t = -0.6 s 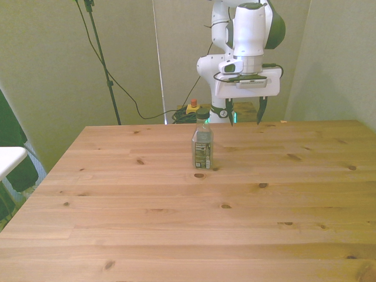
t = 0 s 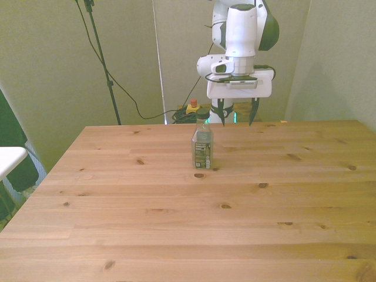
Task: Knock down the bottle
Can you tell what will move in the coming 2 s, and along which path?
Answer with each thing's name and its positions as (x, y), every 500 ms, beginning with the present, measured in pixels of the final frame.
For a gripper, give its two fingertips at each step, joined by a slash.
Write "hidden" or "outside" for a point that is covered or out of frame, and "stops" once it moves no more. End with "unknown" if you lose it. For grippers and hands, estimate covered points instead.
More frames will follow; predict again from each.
clear bottle with green cap: (203, 142) (203, 142) (202, 152) (200, 162) (200, 169)
gripper: (222, 122)/(246, 122) (210, 114)/(227, 115) (205, 109)/(213, 110) (205, 121)/(205, 121) (213, 152)/(213, 152)

